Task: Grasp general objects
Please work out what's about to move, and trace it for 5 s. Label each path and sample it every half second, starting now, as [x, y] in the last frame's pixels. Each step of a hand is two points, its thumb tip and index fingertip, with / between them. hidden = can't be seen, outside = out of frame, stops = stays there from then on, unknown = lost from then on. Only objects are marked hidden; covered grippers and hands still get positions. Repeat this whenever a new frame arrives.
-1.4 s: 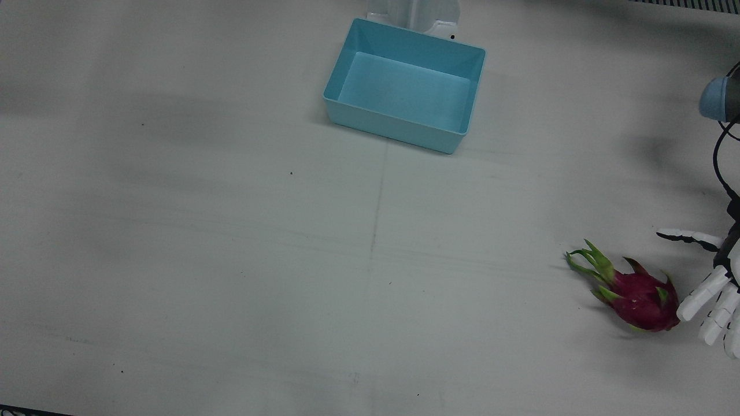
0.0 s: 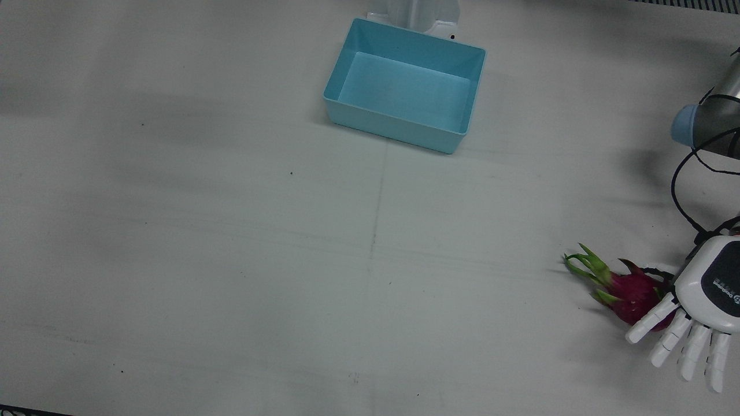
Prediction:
dragon fruit: [631, 296] [627, 296] [623, 297] [619, 297] [620, 297] [621, 297] [622, 297] [628, 304] [635, 312] [639, 319] [638, 323]
robot hand: [641, 270]/[630, 339] [628, 268]/[620, 342] [616, 265]/[611, 345] [604, 263]/[601, 348] [613, 268]/[600, 347] [622, 275]/[600, 347] [632, 281]/[600, 347] [644, 288]/[611, 359] [655, 296]/[625, 374] [653, 299]/[637, 378] [632, 295]/[648, 366]

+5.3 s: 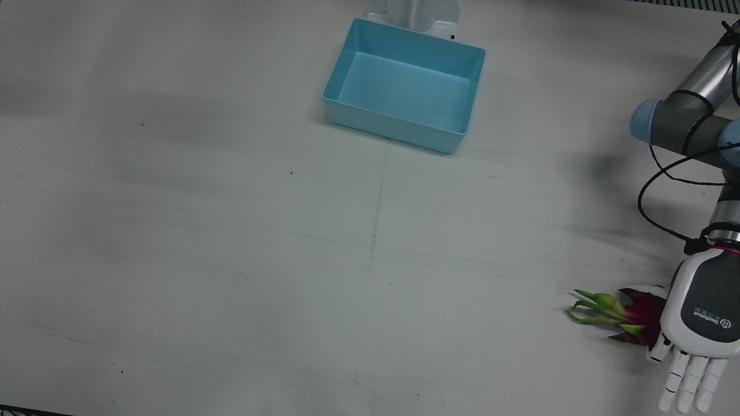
dragon fruit: [637, 319] [637, 319] [624, 309] [600, 291] [576, 273] [538, 229] [494, 174] [450, 119] [436, 92] [441, 82] [445, 72]
robot hand: [626, 291]/[652, 359] [625, 292]/[653, 358] [611, 283]/[638, 348] [587, 265]/[611, 333] [563, 248]/[584, 318] [528, 203]/[540, 275] [488, 147]/[489, 220] [448, 91]/[439, 166] [437, 65]/[422, 138] [442, 56]/[426, 127] [446, 47]/[431, 115]

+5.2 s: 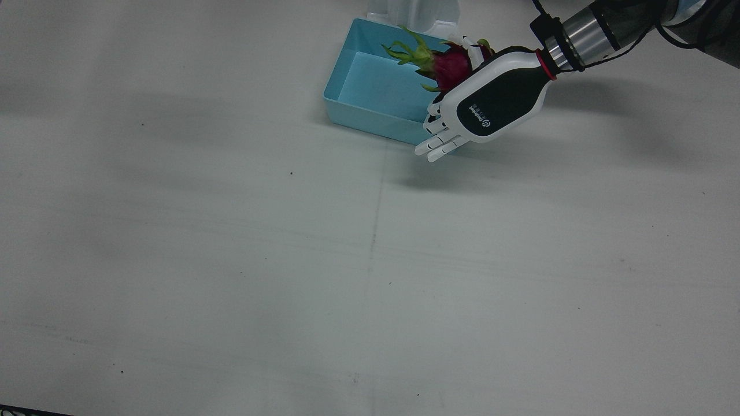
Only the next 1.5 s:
dragon fruit: [447, 68] [433, 69] [418, 71] [405, 72]
robot hand: [449, 43]/[432, 110] [446, 34]/[413, 115] [443, 26]/[394, 119] [441, 18]/[377, 124]

